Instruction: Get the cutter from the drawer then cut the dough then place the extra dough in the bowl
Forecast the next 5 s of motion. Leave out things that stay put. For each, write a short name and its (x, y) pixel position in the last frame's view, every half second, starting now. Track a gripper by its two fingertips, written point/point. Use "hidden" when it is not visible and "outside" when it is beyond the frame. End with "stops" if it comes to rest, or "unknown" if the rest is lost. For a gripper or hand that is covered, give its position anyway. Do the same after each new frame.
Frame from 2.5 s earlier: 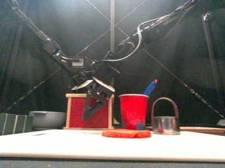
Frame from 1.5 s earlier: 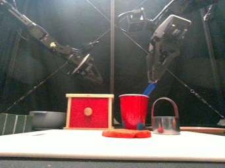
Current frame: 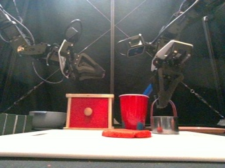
round metal cutter with handle: (165, 120) (149, 105) (131, 99) (129, 107) (128, 111) (127, 113) stops
left gripper: (104, 73)/(103, 77) (104, 75)/(103, 80) (104, 78)/(102, 82) (103, 80)/(101, 85) (103, 84)/(100, 88) (102, 85)/(100, 89) (102, 85)/(100, 90) (105, 79)/(103, 84) (111, 74)/(108, 81) (116, 80)/(112, 88) (123, 86)/(118, 95)
right gripper: (162, 107)/(159, 107) (147, 92)/(144, 92) (130, 86)/(127, 86) (127, 93)/(124, 93) (124, 96)/(122, 96) (121, 98)/(119, 98) (119, 95)/(118, 95) (131, 79)/(129, 78) (141, 78)/(138, 78) (136, 84)/(132, 88) (135, 89)/(131, 94)

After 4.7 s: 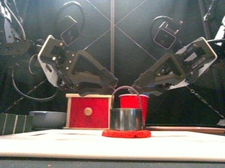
round metal cutter with handle: (126, 114) (126, 114) (126, 114) (126, 115) (126, 115) (126, 116) (126, 117) (127, 119) (126, 119) (125, 118) (123, 118)
left gripper: (117, 82)/(113, 91) (126, 89)/(121, 98) (124, 95)/(119, 103) (124, 99)/(119, 105) (124, 103)/(120, 107) (123, 107)/(119, 109) (123, 110)/(119, 112) (125, 112)/(121, 114) (125, 112)/(121, 114) (124, 111)/(120, 113) (124, 98)/(120, 103)
right gripper: (134, 86)/(129, 91) (136, 90)/(132, 96) (134, 102)/(130, 102) (135, 103)/(131, 103) (136, 105)/(132, 105) (133, 108)/(130, 107) (130, 112)/(127, 111) (131, 114)/(128, 114) (129, 114)/(126, 114) (128, 113)/(126, 113) (129, 112)/(126, 112)

